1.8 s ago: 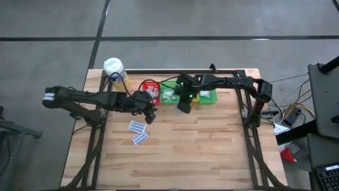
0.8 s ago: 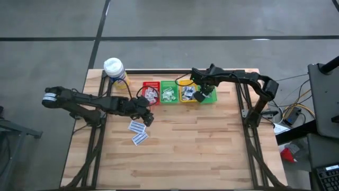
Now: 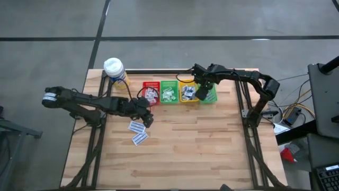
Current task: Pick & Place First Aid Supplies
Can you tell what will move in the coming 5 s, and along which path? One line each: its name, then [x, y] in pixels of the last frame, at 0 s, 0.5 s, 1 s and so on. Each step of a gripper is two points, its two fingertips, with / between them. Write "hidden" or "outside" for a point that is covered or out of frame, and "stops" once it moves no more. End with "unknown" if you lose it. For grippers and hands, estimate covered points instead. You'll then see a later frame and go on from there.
robot's left gripper: [151, 112]/[153, 115] [141, 123]/[143, 126] [137, 131]/[138, 134] [137, 139]/[138, 142] [133, 136]/[136, 138] [134, 137]/[136, 139] [130, 136]/[132, 138] [130, 135]/[130, 135] [133, 140]/[133, 140] [133, 141]/[133, 142] [132, 142]/[135, 144]
robot's right gripper: [203, 91]/[205, 88] [200, 92]/[202, 88] [201, 87]/[203, 84] [199, 89]/[200, 87] [197, 92]/[198, 90] [195, 91]/[196, 89] stops

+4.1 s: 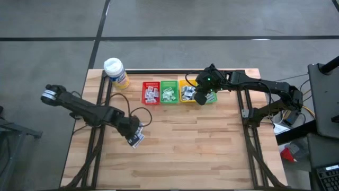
white and blue bandage packet: [136, 140] [136, 140] [136, 139] [136, 138] [136, 139] [136, 139] [138, 139] [145, 140] [152, 130] [158, 118] [162, 110]
robot's left gripper: [134, 139]/[135, 139] [134, 142]/[134, 143] [131, 141]/[134, 144] [130, 140]/[133, 143] [129, 141]/[130, 141] [130, 140]/[130, 140] [134, 140]/[134, 140] [140, 140]/[140, 140] [148, 129]/[148, 129] [154, 116]/[154, 116] [156, 107]/[156, 107]
robot's right gripper: [194, 90]/[195, 88] [195, 90]/[195, 88] [195, 90]/[195, 89] [194, 89]/[195, 88] [193, 89]/[194, 88] [193, 89]/[194, 87] [193, 89]/[194, 87] [192, 91]/[193, 89] [186, 99]/[186, 98] [182, 104]/[182, 100] [170, 108]/[171, 102]

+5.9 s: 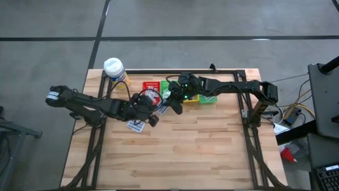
white and blue bandage packet: [163, 108] [163, 108] [176, 105] [194, 92] [205, 90] [207, 94] stops
robot's left gripper: [157, 107]/[157, 107] [157, 106]/[158, 107] [149, 102]/[152, 106] [141, 109]/[145, 112] [139, 113]/[142, 116] [139, 113]/[143, 116] [136, 117]/[139, 120] [131, 121]/[133, 125] [136, 125]/[139, 127] [140, 128]/[143, 131] [146, 129]/[149, 131]
robot's right gripper: [163, 105]/[163, 103] [164, 104]/[164, 104] [173, 105]/[173, 105] [201, 86]/[201, 86] [204, 88]/[204, 88] [204, 90]/[205, 88] [206, 85]/[208, 82] [203, 90]/[204, 87] [200, 91]/[201, 87] stops

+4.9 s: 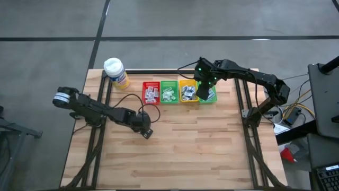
robot's left gripper: [146, 129]/[148, 131] [145, 129]/[148, 131] [147, 131]/[150, 134] [150, 131]/[153, 134] [153, 132]/[156, 135] [155, 133]/[158, 136] [156, 133]/[159, 136] [157, 135]/[159, 138] [162, 137]/[164, 139] [171, 130]/[173, 132] [163, 125]/[165, 128]

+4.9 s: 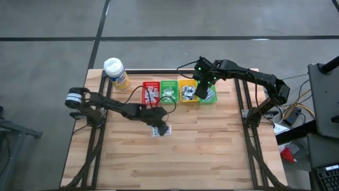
white and blue bandage packet: [162, 131] [163, 131] [163, 130] [163, 130] [163, 130] [163, 129] [165, 129] [167, 126] [170, 118] [172, 111] [172, 110]
robot's left gripper: [168, 125]/[170, 128] [157, 123]/[159, 126] [157, 124]/[159, 127] [158, 124]/[160, 128] [157, 126]/[159, 129] [159, 127]/[159, 127] [161, 126]/[161, 126] [163, 123]/[163, 123] [164, 114]/[164, 114] [165, 109]/[165, 109] [166, 108]/[166, 108]
robot's right gripper: [198, 89]/[199, 86] [198, 89]/[199, 86] [197, 89]/[199, 86] [197, 89]/[198, 85] [195, 88]/[197, 84] [195, 87]/[196, 84] [195, 87]/[196, 84] [193, 91]/[194, 88] [188, 97]/[188, 94] [182, 103]/[182, 96] [180, 105]/[180, 97]

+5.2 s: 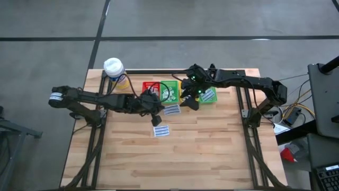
white and blue bandage packet: [172, 110] [173, 109] [173, 107] [174, 106] [188, 98] [203, 90] [206, 94] stops
robot's left gripper: [165, 108]/[165, 108] [166, 107]/[166, 107] [167, 105]/[167, 105] [167, 105]/[167, 105] [162, 102]/[164, 106] [153, 112]/[156, 116] [152, 116]/[154, 120] [152, 116]/[154, 120] [152, 116]/[154, 120] [153, 122]/[153, 127] [152, 125]/[153, 130]
robot's right gripper: [180, 105]/[180, 98] [179, 107]/[179, 101] [178, 107]/[177, 103] [177, 104]/[177, 104] [184, 100]/[184, 100] [206, 88]/[206, 88] [207, 93]/[207, 93] [207, 92]/[207, 92] [210, 85]/[212, 80] [198, 100]/[198, 97] [189, 115]/[187, 111]

